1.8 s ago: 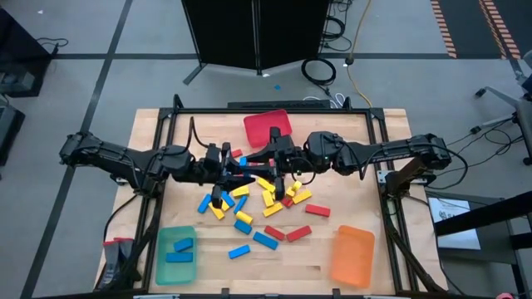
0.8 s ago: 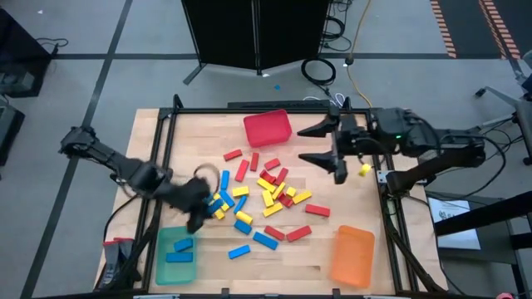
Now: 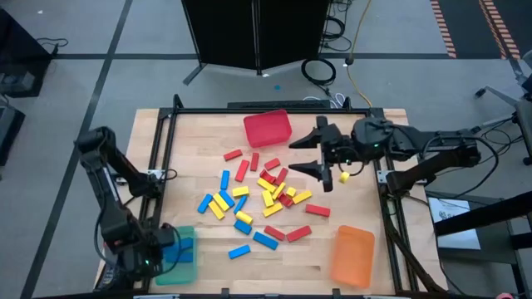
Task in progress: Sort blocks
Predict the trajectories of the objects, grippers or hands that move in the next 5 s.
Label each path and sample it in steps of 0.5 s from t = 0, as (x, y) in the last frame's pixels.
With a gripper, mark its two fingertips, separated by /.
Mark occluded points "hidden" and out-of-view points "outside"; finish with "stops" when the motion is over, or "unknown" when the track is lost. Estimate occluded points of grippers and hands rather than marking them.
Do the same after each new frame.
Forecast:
blue block: (170, 252) (178, 268) stops
blue block: (265, 241) (265, 241) (265, 241) (265, 241) (263, 242) hidden hidden (251, 192) (242, 174) stops
red block: (274, 233) (274, 233) (274, 233) (274, 233) (278, 233) hidden hidden (288, 228) stops
robot's left gripper: (161, 251)/(162, 257) (157, 250)/(159, 267) (166, 247)/(167, 265) (171, 238)/(172, 255) (172, 236)/(173, 253) (172, 233)/(174, 251) (189, 213)/(194, 230) (207, 186)/(216, 200) (228, 184)/(229, 205) (226, 169)/(225, 191) (232, 161)/(228, 182)
robot's right gripper: (288, 166)/(288, 147) (267, 208)/(266, 191) (256, 236)/(257, 222) (258, 247)/(261, 233) (262, 243)/(265, 230) (266, 242)/(268, 231) (266, 234)/(268, 228) (248, 194)/(250, 188) (238, 176)/(241, 169) (243, 170)/(246, 163) (240, 176)/(242, 168)

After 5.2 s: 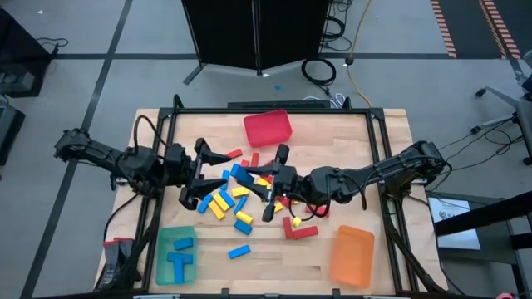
blue block: (242, 175) (241, 175) (240, 174) (240, 176) (239, 173) (240, 171) (240, 171) hidden hidden hidden (179, 238)
robot's left gripper: (232, 159)/(227, 180) (238, 158)/(233, 179) (238, 158)/(233, 180) (237, 161)/(233, 180) (237, 162)/(235, 172) (237, 161)/(235, 171) (234, 159)/(232, 168) (216, 181)/(215, 189) (180, 220)/(181, 226) (180, 230)/(181, 239) (184, 222)/(189, 237)
robot's right gripper: (239, 177)/(242, 169) (237, 178)/(239, 169) (237, 177)/(239, 169) (236, 179)/(238, 171) (236, 177)/(238, 169) (236, 177)/(239, 166) (237, 182)/(244, 160) (248, 206)/(253, 185) (257, 210)/(264, 191) stops

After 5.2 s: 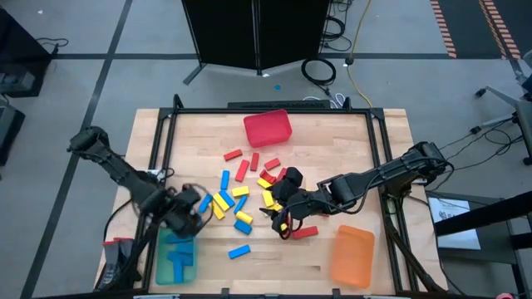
blue block: (205, 203) (205, 203) hidden hidden hidden hidden hidden (171, 221) (172, 220) hidden hidden
robot's left gripper: (190, 207)/(200, 218) (199, 189)/(210, 199) (200, 193)/(209, 203) (192, 197)/(201, 208) (189, 201)/(191, 216) (184, 203)/(183, 217) (182, 211)/(182, 212) (171, 209)/(171, 209) (171, 217)/(171, 217) (171, 219)/(171, 219) (204, 209)/(204, 209)
robot's right gripper: (260, 208)/(267, 189) (268, 206)/(274, 187) (269, 205)/(276, 186) (270, 204)/(276, 185) (271, 204)/(278, 185) (271, 204)/(278, 185) (271, 204)/(278, 185) (271, 203)/(277, 185) (272, 206)/(278, 188) (274, 208)/(279, 190) (276, 208)/(281, 189)

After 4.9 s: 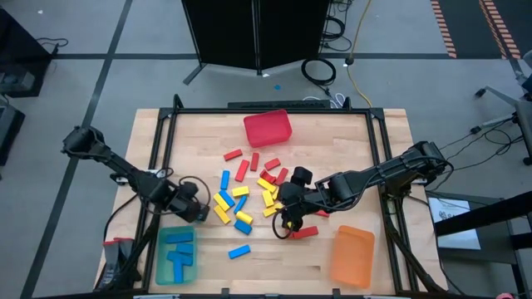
robot's left gripper: (197, 213)/(197, 213) (218, 208)/(218, 208) (201, 201)/(202, 210) (198, 204)/(196, 215) (203, 200)/(202, 211) (208, 199)/(205, 211) (208, 201)/(206, 213) (207, 203)/(206, 211) (204, 198)/(209, 204) (194, 206)/(200, 211) (189, 208)/(198, 216)

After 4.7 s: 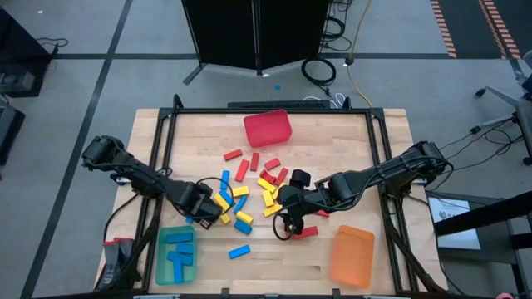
blue block: (194, 214) (194, 214) (194, 215) hidden hidden (183, 244) (176, 248) stops
robot's left gripper: (192, 208)/(198, 213) (188, 205)/(200, 213) (191, 210)/(198, 214) (208, 203)/(212, 206) (207, 207)/(211, 211) (172, 238)/(175, 244) (173, 242)/(177, 250) (190, 219)/(200, 228) (212, 165)/(225, 170) (217, 169)/(228, 174) (219, 178)/(231, 182)
robot's right gripper: (278, 213)/(281, 194) (278, 214)/(281, 195) (279, 214)/(282, 195) (281, 212)/(285, 193) (282, 212)/(285, 193) (282, 212)/(286, 193) (282, 213)/(286, 195) (283, 206)/(287, 187) (295, 182)/(300, 163) (300, 184)/(306, 165) (302, 191)/(307, 172)

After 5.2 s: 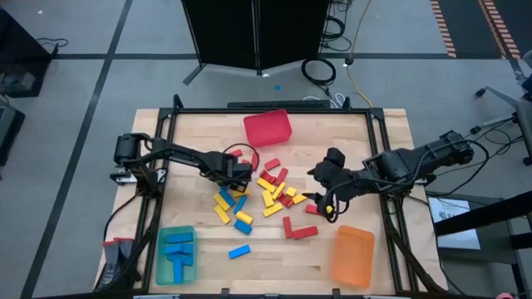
blue block: (224, 180) (224, 180) hidden (216, 198) hidden hidden hidden hidden (173, 277) stops
robot's left gripper: (220, 180)/(230, 184) (224, 176)/(228, 179) (234, 172)/(238, 175) (201, 219)/(203, 223) (178, 264)/(179, 270) (171, 266)/(173, 272) (172, 269)/(175, 280) (188, 240)/(193, 250) (230, 216)/(235, 225) (235, 230)/(238, 240) (237, 240)/(240, 250)

